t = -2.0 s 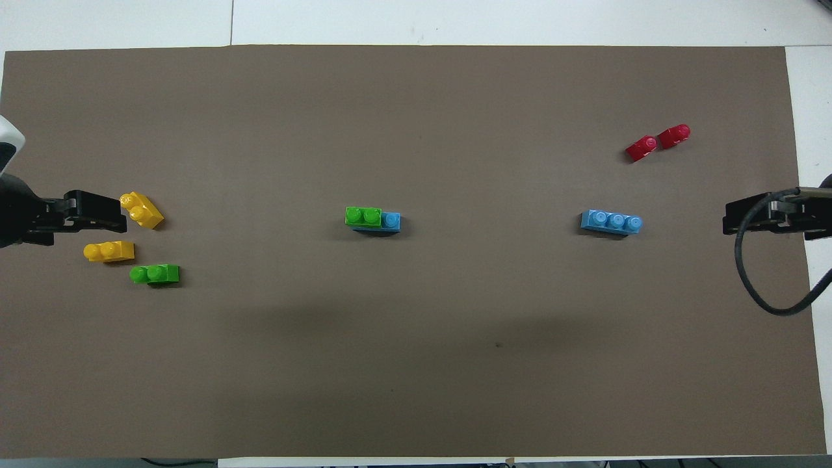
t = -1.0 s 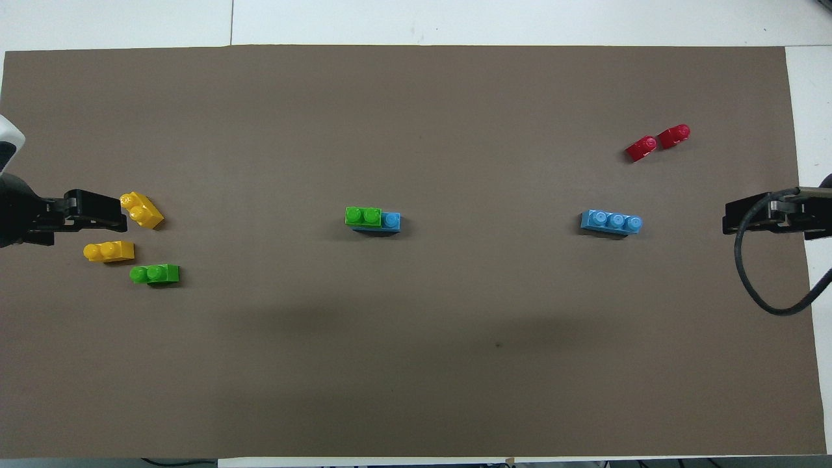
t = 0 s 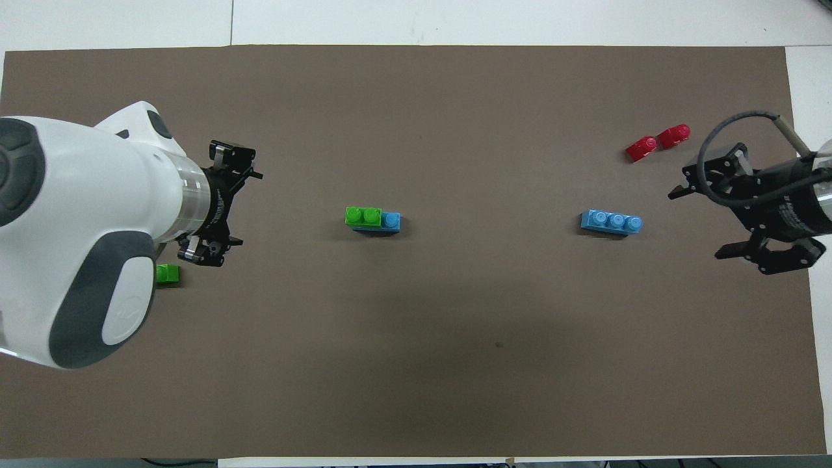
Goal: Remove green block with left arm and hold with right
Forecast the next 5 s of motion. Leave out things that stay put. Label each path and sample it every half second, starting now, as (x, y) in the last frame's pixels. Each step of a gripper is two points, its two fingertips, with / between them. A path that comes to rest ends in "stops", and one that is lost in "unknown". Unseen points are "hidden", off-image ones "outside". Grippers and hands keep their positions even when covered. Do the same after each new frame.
robot's left gripper: (254, 175)/(236, 236) (309, 184)/(299, 239) (331, 188)/(326, 239) (345, 189)/(345, 238) (348, 186)/(349, 234) stops
robot's right gripper: (716, 249)/(673, 193) (586, 240)/(574, 178) (507, 238)/(504, 183) (464, 238)/(467, 187) (428, 242)/(434, 195) (417, 242)/(425, 195) (402, 244)/(410, 198) (395, 239)/(403, 195) (392, 232)/(399, 191) (386, 231)/(393, 192) (381, 222)/(384, 206)

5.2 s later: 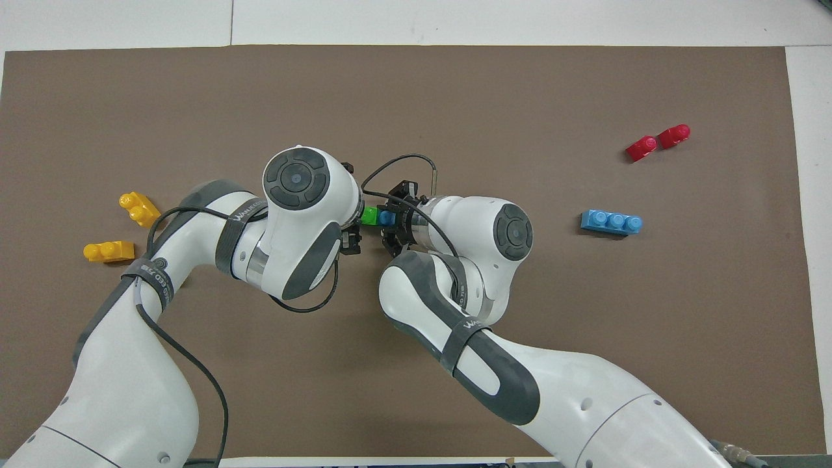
green block: (363, 216) (363, 216) (362, 211) (346, 197) (288, 203) (182, 198) (158, 212) (166, 215) (185, 207) (197, 209) (199, 210)
blue block: (373, 220) (373, 220) (373, 217) (369, 215) (371, 209) (391, 189) (456, 168) (524, 164) (571, 169) (579, 161) (580, 159)
robot's left gripper: (350, 188)/(355, 235) (350, 193)/(353, 230) (352, 203)/(353, 220) (338, 189)/(340, 208) (289, 193)/(287, 214) (177, 181)/(167, 201) (149, 198)/(133, 212) (170, 201)/(155, 214) (183, 186)/(172, 200) (196, 196)/(187, 210) (198, 195)/(186, 214)
robot's right gripper: (379, 224)/(381, 208) (379, 224)/(381, 208) (380, 223)/(381, 206) (377, 220)/(379, 203) (378, 218)/(380, 202) (399, 197)/(400, 180) (463, 173)/(462, 154) (535, 172)/(532, 153) (588, 177)/(584, 158) (587, 172)/(584, 154) (593, 165)/(591, 148)

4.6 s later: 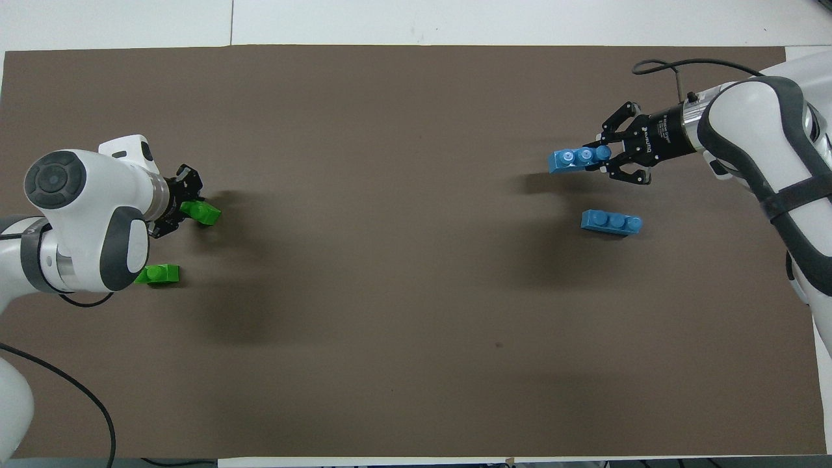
robot's left gripper: (197, 196)/(188, 211) (199, 192)/(185, 218) (194, 172)/(171, 212) (167, 163)/(125, 197) (136, 188)/(74, 208) (116, 229)/(44, 241) (113, 237)/(42, 245) (112, 233)/(43, 242) (112, 216)/(45, 230) (107, 209)/(39, 222) (107, 209)/(40, 223)
robot's right gripper: (588, 167)/(586, 149) (593, 165)/(590, 148) (588, 170)/(585, 153) (585, 173)/(583, 157) (585, 175)/(583, 156) (590, 187)/(584, 146) (601, 185)/(593, 140) (635, 184)/(624, 135) (679, 178)/(659, 120) (723, 196)/(677, 150) (773, 215)/(706, 199)

